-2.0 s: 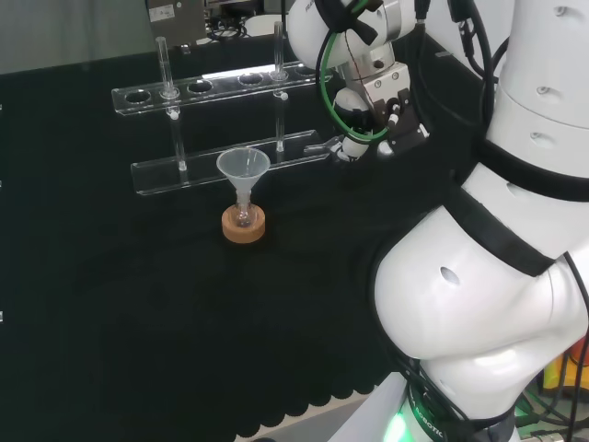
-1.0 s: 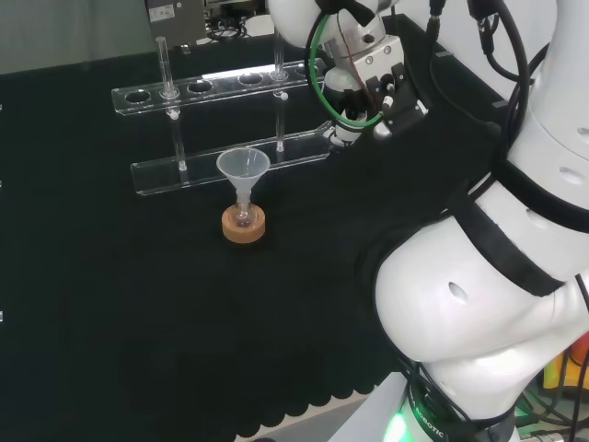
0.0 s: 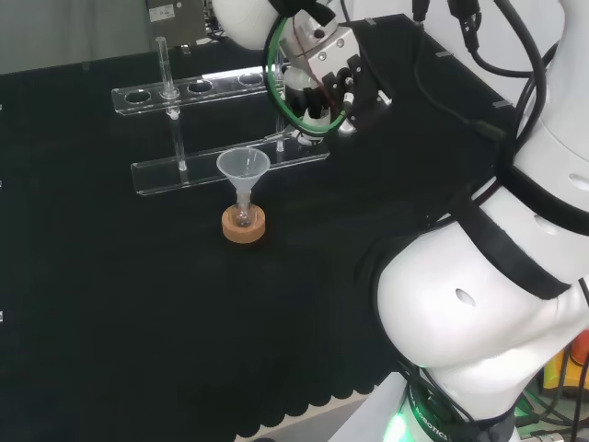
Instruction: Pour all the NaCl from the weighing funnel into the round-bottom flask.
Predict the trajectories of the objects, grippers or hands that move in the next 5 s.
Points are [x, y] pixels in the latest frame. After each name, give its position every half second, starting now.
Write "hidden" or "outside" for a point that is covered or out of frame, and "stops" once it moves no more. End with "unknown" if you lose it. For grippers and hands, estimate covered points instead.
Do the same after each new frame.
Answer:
glass weighing funnel: [289, 134] [281, 140] [276, 143] [272, 144] [271, 144] [271, 146] [268, 145] [263, 146] stops
robot's hand: [312, 136] [303, 142] [301, 143] [298, 142] [297, 140] [299, 140] [296, 138] [291, 138] [290, 136] [290, 131] [287, 130]

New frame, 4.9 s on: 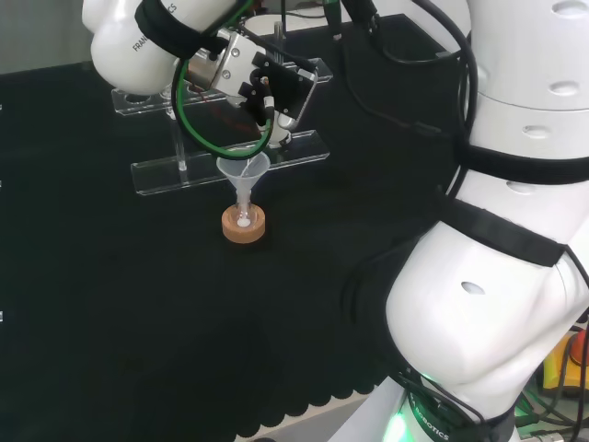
robot's hand: [288, 130] [285, 129] [283, 127] [279, 125] [279, 125] [279, 125] [276, 124] [275, 123] [273, 123] [274, 121] [279, 122]

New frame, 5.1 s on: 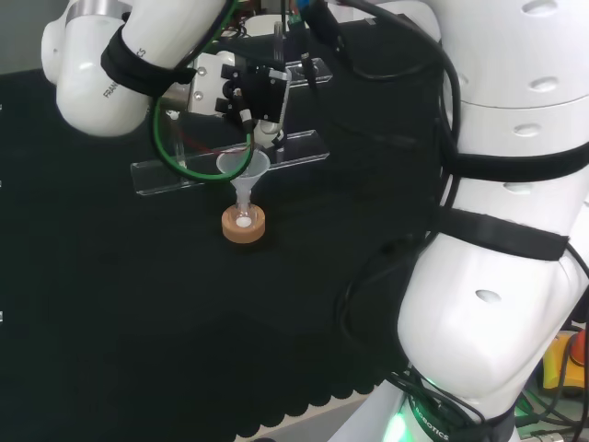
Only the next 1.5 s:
glass weighing funnel: [258, 145] [264, 139] [270, 134] [275, 130]
robot's hand: [280, 122] [284, 120] [291, 118] [302, 118]

